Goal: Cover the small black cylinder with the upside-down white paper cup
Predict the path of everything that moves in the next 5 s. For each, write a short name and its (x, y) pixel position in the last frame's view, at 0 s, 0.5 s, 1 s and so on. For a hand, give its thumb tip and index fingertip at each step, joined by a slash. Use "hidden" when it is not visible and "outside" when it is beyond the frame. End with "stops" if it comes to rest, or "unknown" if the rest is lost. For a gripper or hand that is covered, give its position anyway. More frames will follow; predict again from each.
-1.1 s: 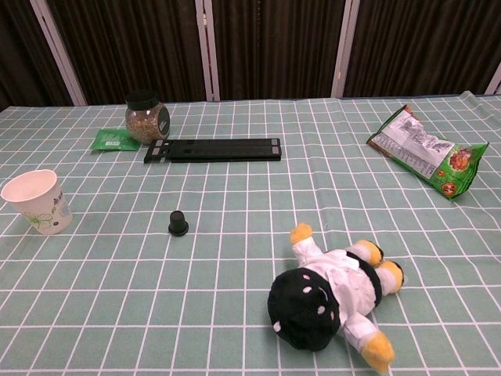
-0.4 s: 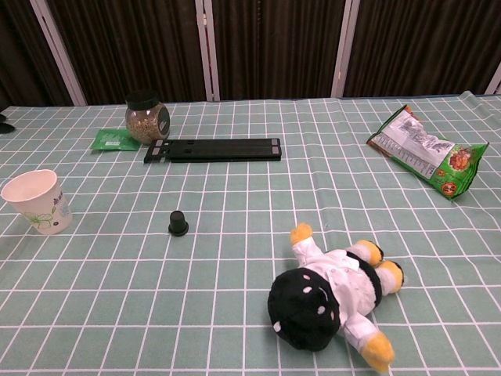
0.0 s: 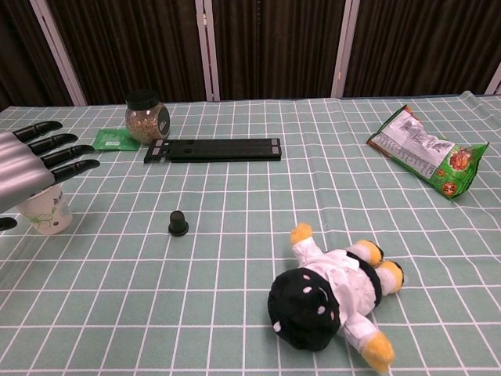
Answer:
white floral paper cup: (39, 202) (39, 202) (40, 197) (52, 185) (72, 199) (93, 190) (96, 187) (89, 189) (81, 188) (96, 171) (139, 172)
five-fingered robot hand: (16, 223)/(99, 163) (20, 223)/(94, 175) (29, 214)/(67, 179) (51, 199)/(57, 167) (67, 210)/(75, 172) (56, 213)/(88, 133) (74, 211)/(127, 145) (90, 209)/(134, 160) (93, 209)/(115, 174) (108, 173)/(107, 143) (144, 164)/(136, 136)

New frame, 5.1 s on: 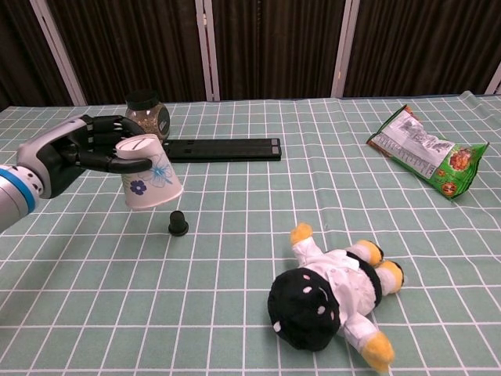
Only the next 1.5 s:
white floral paper cup: (149, 173) (171, 202) (174, 210) (174, 210)
five-fingered robot hand: (152, 164)/(144, 136) (176, 195)/(169, 158) (157, 188)/(145, 117) (75, 162)/(74, 64)

